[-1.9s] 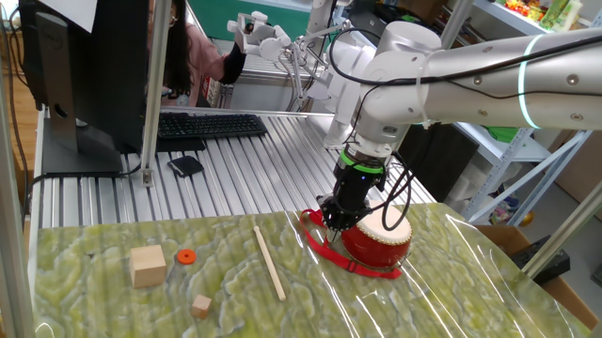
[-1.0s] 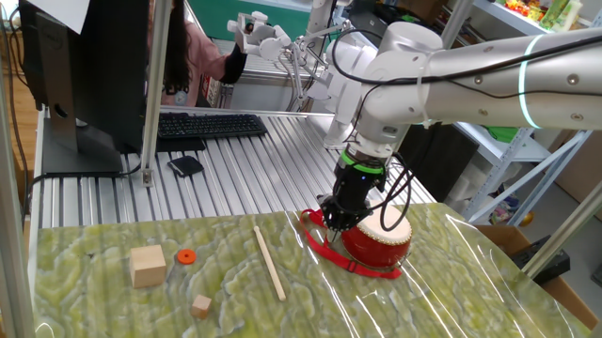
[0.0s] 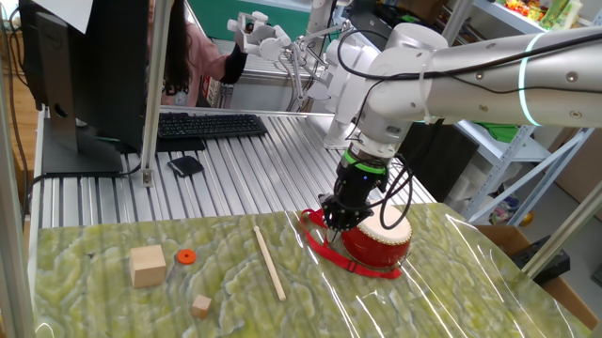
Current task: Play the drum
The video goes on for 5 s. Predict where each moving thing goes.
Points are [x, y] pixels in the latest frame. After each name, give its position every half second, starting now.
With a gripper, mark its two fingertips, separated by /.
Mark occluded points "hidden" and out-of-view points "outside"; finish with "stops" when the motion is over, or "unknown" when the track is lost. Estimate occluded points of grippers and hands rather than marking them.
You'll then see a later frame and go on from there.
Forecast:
gripper: [330, 241]/[330, 241] [329, 241]/[329, 241] [329, 241]/[329, 241] [329, 241]/[329, 241] [333, 241]/[333, 241] [332, 240]/[332, 240] [331, 240]/[331, 240] [330, 240]/[330, 240] [321, 243]/[321, 243] [311, 246]/[311, 246] [301, 250]/[301, 250]

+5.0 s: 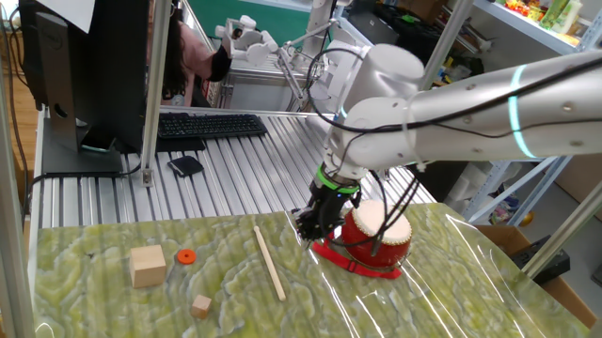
gripper: [301, 250]/[301, 250] [290, 257]/[290, 257] [286, 261]/[286, 261] [283, 265]/[283, 265] [282, 268]/[282, 268] [281, 271]/[281, 271] [280, 274]/[280, 274] [279, 276]/[279, 276] [278, 278]/[278, 278] [274, 280]/[280, 279] [269, 282]/[284, 281]

